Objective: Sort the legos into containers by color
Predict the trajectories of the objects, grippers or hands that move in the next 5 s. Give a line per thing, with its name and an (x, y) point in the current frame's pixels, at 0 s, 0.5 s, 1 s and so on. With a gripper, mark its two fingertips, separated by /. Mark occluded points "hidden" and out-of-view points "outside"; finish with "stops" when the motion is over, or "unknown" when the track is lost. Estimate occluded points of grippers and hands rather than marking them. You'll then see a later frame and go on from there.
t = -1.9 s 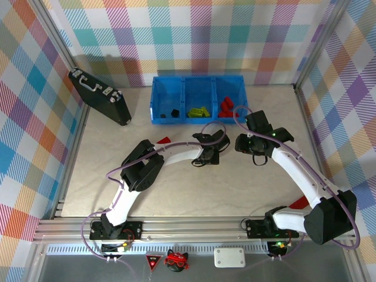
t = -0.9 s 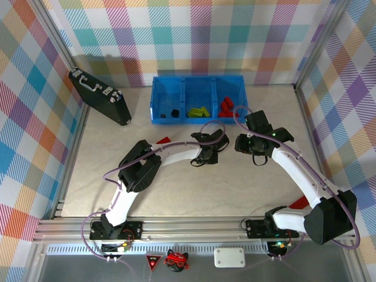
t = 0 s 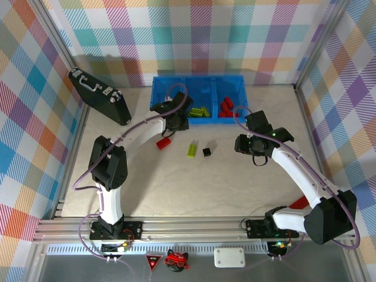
robot's left gripper: (175, 125)/(181, 125) (165, 107)/(171, 106) (163, 106)/(170, 106) (163, 108)/(171, 107) (160, 106)/(168, 105) (156, 119)/(165, 117) (150, 134)/(159, 132) (143, 145)/(152, 142) (130, 149)/(139, 144) stops
robot's right gripper: (239, 147)/(248, 148) (239, 148)/(249, 150) (239, 148)/(249, 149) (238, 148)/(248, 150) (234, 149)/(243, 150) (221, 150)/(229, 151) (206, 151)/(215, 151) (183, 146)/(192, 145) (161, 147)/(175, 141) (160, 149)/(175, 141) (158, 147)/(169, 141)

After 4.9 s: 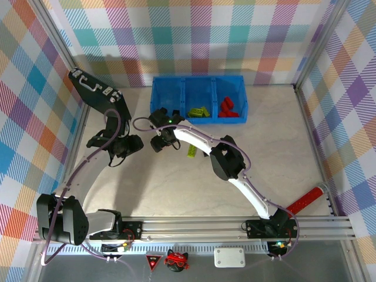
robot's left gripper: (130, 149)/(139, 145) (131, 150)/(140, 146) (136, 151)/(144, 147) (150, 147)/(158, 143) (161, 149)/(169, 146) (172, 154)/(181, 151) (180, 146)/(189, 144) (186, 146)/(195, 145) (186, 147)/(196, 148) (189, 150)/(198, 152) (188, 152)/(194, 153)
robot's right gripper: (158, 148)/(170, 140) (160, 146)/(170, 140) (166, 125)/(177, 119) (205, 113)/(217, 110) (221, 106)/(233, 106) (221, 105)/(235, 105) (223, 98)/(238, 99) (227, 105)/(242, 106) (232, 111)/(248, 112) (234, 112)/(250, 113) (234, 113)/(250, 114)

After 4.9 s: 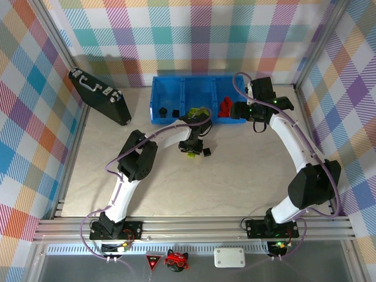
lime green lego brick: (192, 151) (194, 143) hidden hidden hidden hidden hidden (193, 96) stops
robot's left gripper: (188, 152)/(195, 153) (190, 144)/(196, 145) (190, 118)/(196, 119) (192, 103)/(198, 104) (193, 102)/(201, 104) (196, 103)/(205, 105) (197, 118)/(206, 120) (200, 133)/(211, 135) (202, 147)/(215, 150) (202, 152)/(211, 154) (204, 152)/(210, 153)
robot's right gripper: (234, 113)/(250, 114) (234, 113)/(251, 114) (237, 115)/(254, 116) (239, 119)/(256, 120) (240, 120)/(258, 122) (239, 125)/(256, 126) stops

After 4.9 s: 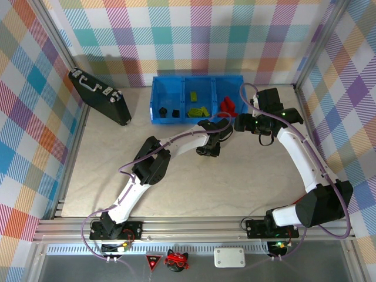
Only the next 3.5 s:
black square lego brick: (207, 152) hidden hidden hidden (169, 112) stops
robot's left gripper: (203, 152)/(211, 154) (202, 150)/(208, 151) (185, 127)/(191, 128) (165, 102)/(172, 102) (164, 102)/(172, 102) (163, 102)/(173, 102) (141, 106)/(162, 106) (113, 142)/(134, 140)
robot's right gripper: (238, 126)/(254, 127) (238, 126)/(255, 128) (238, 126)/(255, 128) (238, 127)/(255, 129) (240, 127)/(256, 129) (240, 130)/(259, 132) (241, 136)/(262, 137) (240, 140)/(260, 137)

